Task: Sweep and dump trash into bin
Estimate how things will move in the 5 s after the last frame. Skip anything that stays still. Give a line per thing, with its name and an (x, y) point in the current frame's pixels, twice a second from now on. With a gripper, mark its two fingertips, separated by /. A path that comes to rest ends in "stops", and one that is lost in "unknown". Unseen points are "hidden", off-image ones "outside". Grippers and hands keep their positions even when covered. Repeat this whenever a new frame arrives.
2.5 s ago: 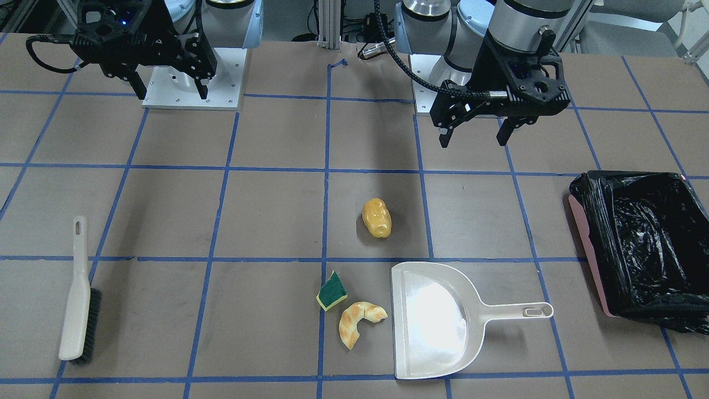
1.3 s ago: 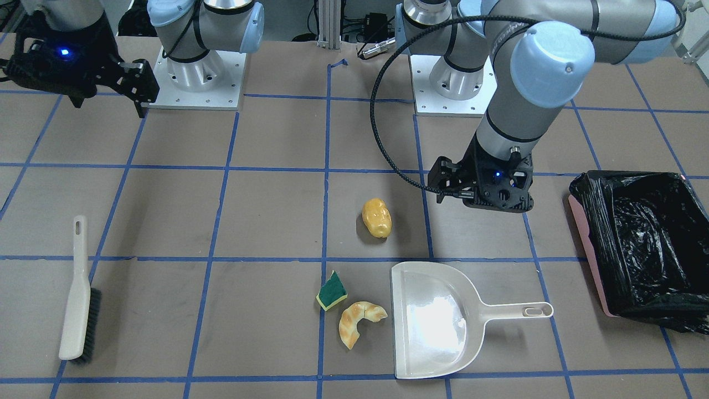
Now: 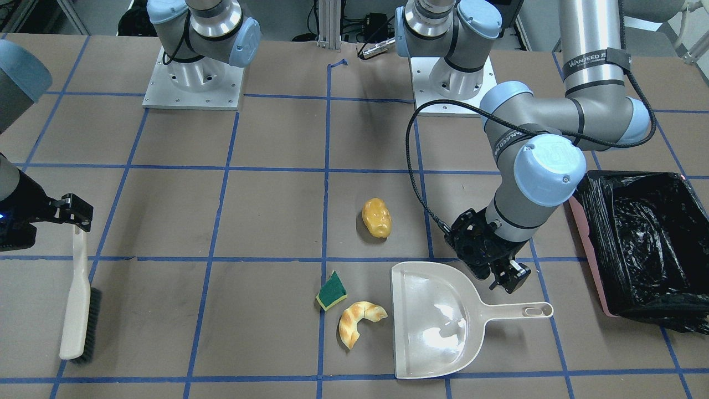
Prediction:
white hand brush: (79, 297) (79, 297) (79, 297) (79, 297) (79, 297) (79, 297) (100, 298) (132, 297) (193, 286) (254, 275) (299, 273)
robot's left gripper: (490, 286)/(460, 251) (501, 317)/(492, 274) (504, 333)/(499, 290) (512, 334)/(500, 291) (507, 326)/(500, 301) (503, 322)/(499, 307) stops
robot's right gripper: (88, 228)/(37, 234) (98, 240)/(54, 246) (105, 241)/(66, 245) (102, 241)/(72, 244) (99, 241)/(72, 244) (93, 243)/(81, 245) (96, 243)/(83, 244) (157, 246)/(145, 245) (237, 234)/(225, 232) (293, 218)/(282, 215) (324, 210)/(313, 207)

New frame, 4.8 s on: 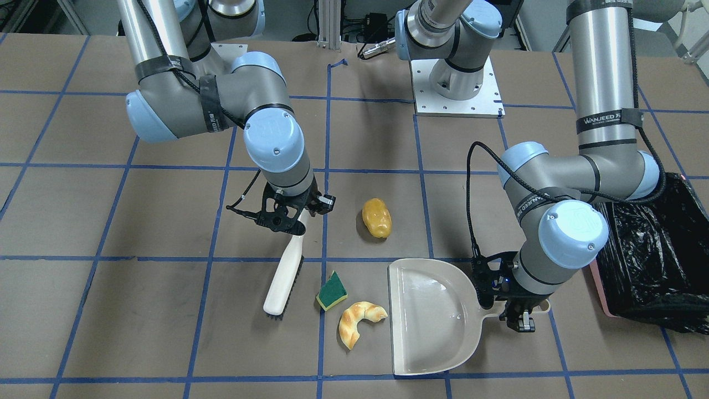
white hand brush: (288, 269) (313, 279) (339, 289) (377, 302) (414, 313) (421, 295) (428, 277) (405, 273) (377, 269) (359, 239) (341, 209)
white dustpan: (448, 315) (448, 315) (448, 315) (448, 315) (448, 315) (448, 314) (449, 314) (455, 308) (461, 298) (455, 257) (449, 217)
green and yellow sponge: (331, 292) (342, 301) (354, 310) (392, 326) (427, 341) (438, 330) (448, 319) (452, 311) (454, 300) (448, 261) (443, 221)
croissant: (360, 323) (366, 329) (372, 335) (392, 352) (411, 368) (414, 362) (416, 357) (423, 351) (430, 340) (423, 297) (415, 253)
robot's left gripper: (502, 318)/(499, 303) (503, 318)/(499, 303) (503, 318)/(499, 302) (503, 317)/(499, 302) (503, 317)/(499, 302) (503, 317)/(500, 302) (504, 316)/(501, 300) (506, 315)/(503, 300) (521, 303)/(518, 288) (508, 249)/(506, 235) (498, 202)/(495, 190)
robot's right gripper: (312, 212)/(302, 209) (337, 212)/(326, 209) (360, 234)/(349, 231) (389, 256)/(378, 255) (425, 256)/(413, 254) (450, 234)/(438, 233) (452, 213)/(440, 211) (429, 217)/(417, 214) (396, 203)/(384, 200) (364, 164)/(352, 161) (344, 137)/(333, 134)

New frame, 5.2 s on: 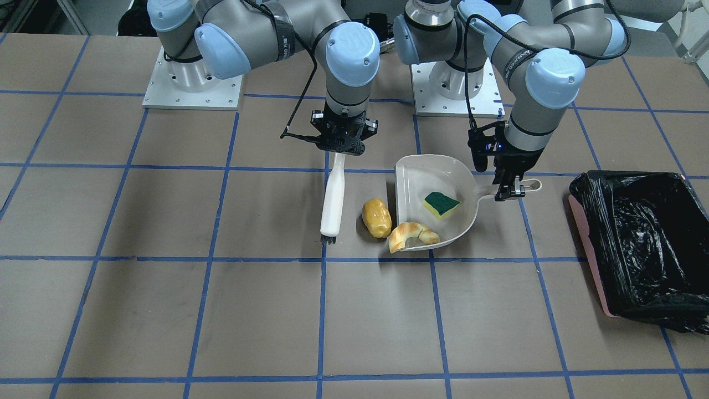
white hand brush: (333, 196) (350, 202) (366, 207) (383, 212) (409, 216) (408, 216) (398, 214) (378, 216) (323, 232) (248, 259) (174, 286)
white dustpan: (446, 201) (444, 205) (441, 209) (439, 214) (444, 215) (444, 216) (442, 217) (440, 219) (445, 221) (517, 201) (588, 180)
yellow potato: (377, 218) (387, 218) (398, 217) (409, 216) (431, 215) (432, 215) (426, 215) (422, 216) (429, 219) (504, 197) (579, 175)
green and yellow sponge: (441, 205) (440, 209) (440, 213) (439, 217) (450, 214) (451, 214) (448, 215) (445, 218) (452, 221) (528, 201) (603, 181)
croissant: (412, 235) (411, 240) (411, 244) (410, 249) (425, 247) (426, 247) (422, 248) (418, 251) (426, 256) (504, 235) (581, 213)
robot's left gripper: (497, 201)/(495, 189) (496, 208)/(494, 196) (492, 212)/(490, 201) (491, 213)/(489, 202) (492, 214)/(489, 202) (492, 214)/(489, 202) (491, 215)/(489, 203) (487, 217)/(484, 205) (493, 225)/(489, 213) (564, 218)/(558, 204) (658, 186)/(650, 172)
robot's right gripper: (348, 141)/(338, 139) (360, 149)/(350, 148) (364, 156)/(354, 155) (387, 165)/(377, 164) (424, 171)/(413, 170) (421, 170)/(411, 169) (409, 162)/(399, 161) (390, 161)/(379, 160) (335, 171)/(323, 170) (236, 202)/(223, 201) (150, 229)/(136, 229)

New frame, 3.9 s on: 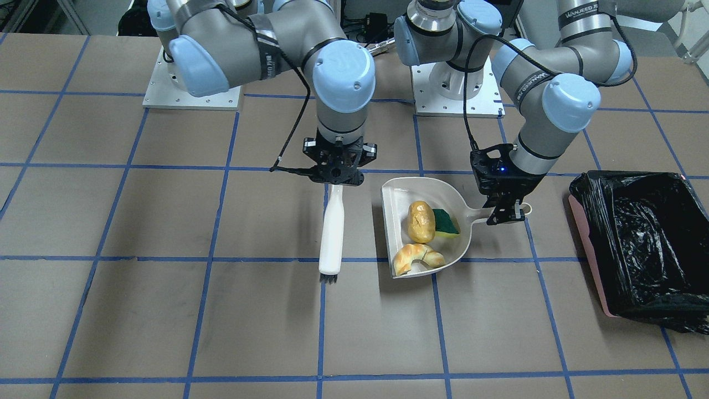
white hand brush: (332, 228) (258, 256) (183, 283) (108, 310) (93, 308) (84, 303) (80, 299) (82, 296) (83, 291) stops
white dustpan: (436, 224) (508, 203) (580, 182) (651, 162) (671, 163) (685, 167) (697, 174) (701, 181) (701, 190) (699, 194) (695, 204)
yellow potato: (420, 222) (495, 199) (569, 177) (644, 155) (657, 164) (662, 175) (637, 211) hidden hidden hidden hidden
green and yellow sponge: (443, 224) (519, 204) (594, 184) (670, 164) (685, 167) (694, 172) (698, 185) (698, 197) (697, 208) (676, 236) (655, 266)
croissant: (417, 258) (494, 237) (572, 216) (650, 195) (671, 198) (686, 204) (669, 226) (639, 233) stops
robot's left gripper: (490, 224)/(486, 211) (553, 220)/(548, 206) (645, 191)/(638, 178) outside outside outside outside outside outside outside outside
robot's right gripper: (343, 169)/(331, 167) (250, 198)/(236, 197) (158, 225)/(144, 225) (130, 253)/(116, 252) (106, 244)/(93, 244) (101, 242)/(88, 242) (101, 244)/(88, 244) (103, 244)/(89, 244) (109, 244)/(76, 244) (97, 239)/(48, 238) (84, 223)/(26, 218)

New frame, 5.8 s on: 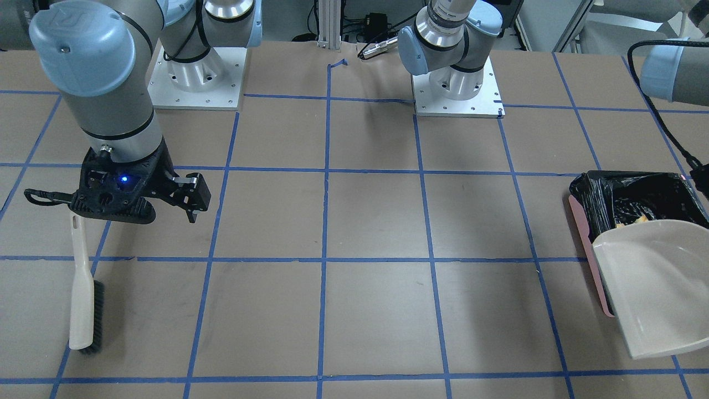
white dustpan: (665, 285) (572, 293) (482, 302) (463, 307) (451, 311) (453, 313) stops
robot's left gripper: outside (656, 283)/(645, 267) (550, 305)/(545, 289) (512, 321)/(509, 305) (509, 324)/(506, 309) (513, 326)/(510, 310) (520, 333)/(510, 298) (532, 300)/(510, 255) (528, 209)/(495, 168) (531, 182)/(486, 152) (519, 168)/(467, 155)
robot's right gripper: (193, 218)/(136, 211) (195, 207)/(138, 201) (192, 196)/(134, 190) (202, 184)/(144, 180) (203, 177)/(145, 173) (202, 177)/(144, 172) (201, 176)/(144, 172) (201, 176)/(144, 172) (201, 176)/(144, 171) stops

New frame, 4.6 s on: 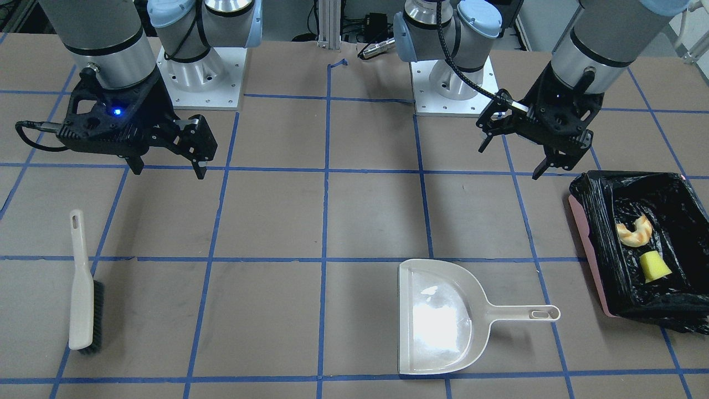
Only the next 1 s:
robot's left gripper: (529, 177)/(481, 152) (513, 166)/(461, 156) (512, 155)/(462, 161)
robot's right gripper: (202, 176)/(144, 171) (203, 166)/(146, 163) (205, 161)/(147, 158)

